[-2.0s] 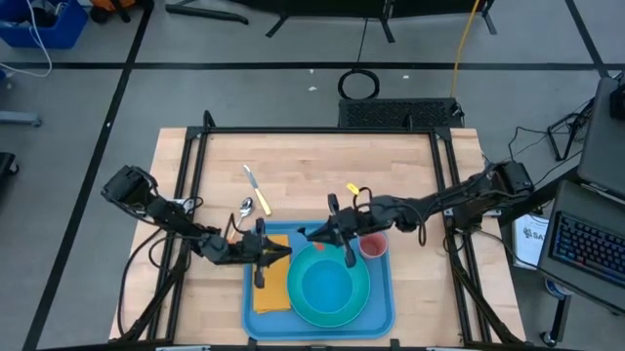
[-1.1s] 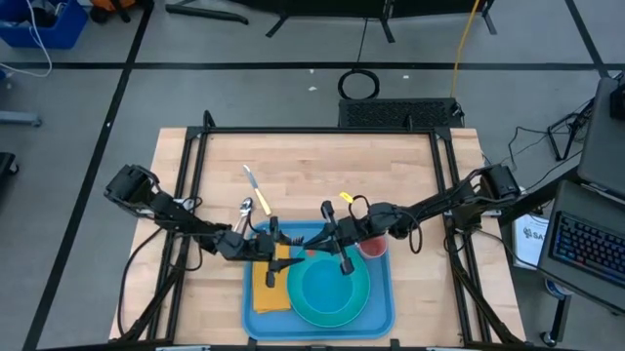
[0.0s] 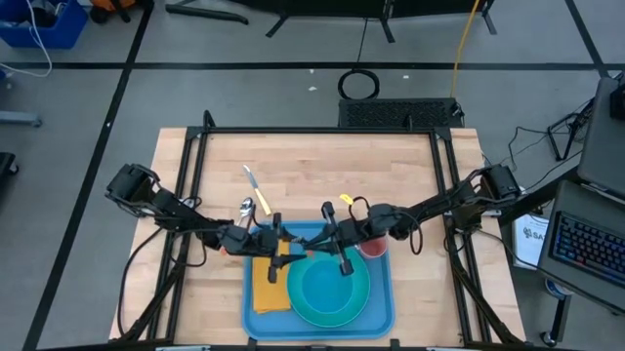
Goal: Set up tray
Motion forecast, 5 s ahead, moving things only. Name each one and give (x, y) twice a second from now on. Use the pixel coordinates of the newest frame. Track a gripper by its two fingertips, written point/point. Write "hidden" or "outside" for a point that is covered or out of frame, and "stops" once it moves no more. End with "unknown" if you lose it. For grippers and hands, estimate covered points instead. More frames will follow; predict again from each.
fork with orange handle: (303, 247) (301, 247) (297, 248) (293, 249) (293, 249) (292, 250) (293, 255) (292, 264) (272, 282) (263, 286) (261, 286)
robot's left gripper: (307, 242)/(307, 256) (307, 248)/(306, 262) (308, 241)/(308, 250) (308, 246)/(308, 247) (306, 250)/(306, 250) (305, 250)/(305, 250) (303, 254)/(303, 254) (295, 265)/(295, 265) (277, 286)/(277, 286) (266, 293)/(266, 293) (262, 298)/(262, 298)
robot's right gripper: (303, 245)/(303, 245) (303, 248)/(303, 248) (302, 248)/(302, 248) (299, 247)/(299, 247) (299, 247)/(299, 247) (299, 248)/(299, 247) (299, 249)/(298, 246) (301, 249)/(301, 247) (330, 237)/(329, 235) (348, 232)/(348, 230) (348, 233)/(348, 231)

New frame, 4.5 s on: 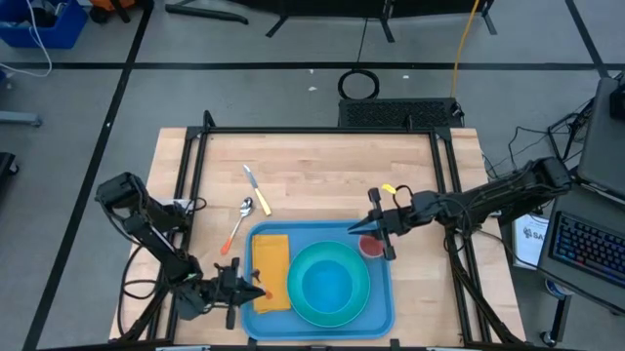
fork with orange handle: (263, 286) (261, 286) (259, 286) (255, 283) (254, 280) (254, 278) (257, 276) (259, 275) stops

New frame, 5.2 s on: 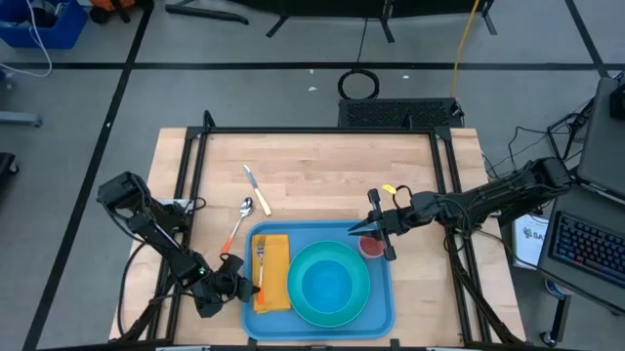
robot's left gripper: (259, 290)/(260, 290) (259, 290)/(260, 290) (261, 290)/(261, 290) (268, 272)/(269, 272) (267, 261)/(272, 264) (266, 258)/(272, 263) (266, 257)/(272, 263) (267, 260)/(272, 263) (269, 262)/(270, 263) stops

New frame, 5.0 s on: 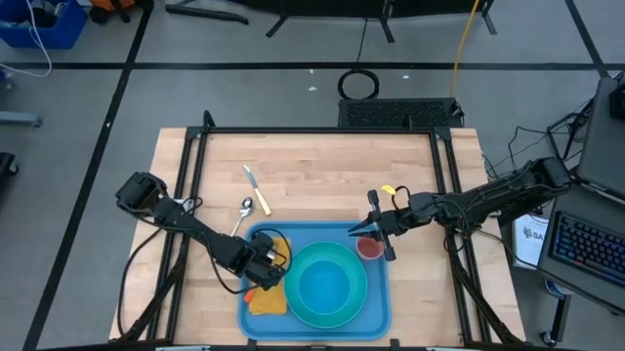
robot's left gripper: (264, 261)/(266, 263) (262, 262)/(263, 263) (260, 261)/(262, 261) (257, 261)/(259, 261) (257, 259)/(259, 260) (258, 259)/(260, 260) (257, 260)/(259, 260) (254, 259)/(261, 260) (258, 246)/(265, 249) (267, 230)/(273, 234) (243, 219)/(250, 224)

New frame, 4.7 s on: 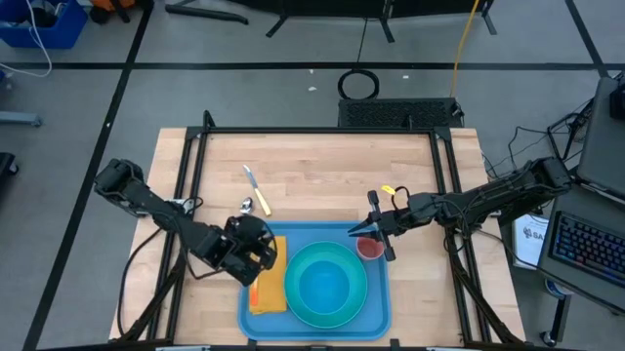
robot's left gripper: (267, 230)/(273, 235) (233, 217)/(240, 221) (223, 217)/(230, 220) (229, 220)/(235, 224) (232, 218)/(238, 223) (234, 220)/(240, 224) (238, 222)/(239, 223) (237, 220)/(238, 220) (236, 219)/(237, 219) (237, 221)/(237, 221) (246, 222)/(246, 222)

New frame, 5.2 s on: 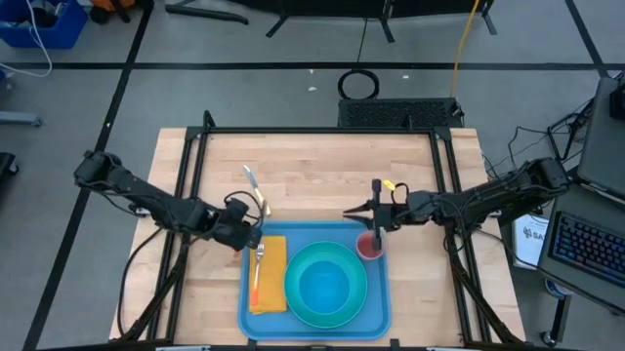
spoon with orange handle: (252, 231) (259, 242) (265, 255) (268, 262) stops
robot's left gripper: (254, 227)/(254, 227) (265, 241)/(265, 241) (270, 258)/(270, 258) (267, 262)/(267, 262) (268, 264)/(268, 264) (265, 263)/(265, 263) (264, 264)/(264, 264) (259, 263)/(259, 263) (261, 262)/(261, 262) (264, 264)/(264, 264) (267, 264)/(267, 264)
robot's right gripper: (343, 215)/(343, 213) (342, 209)/(342, 206) (343, 201)/(344, 199) (344, 200)/(344, 197) (344, 200)/(344, 198) (343, 215)/(343, 212) (349, 240)/(347, 238) (344, 230)/(343, 228) stops

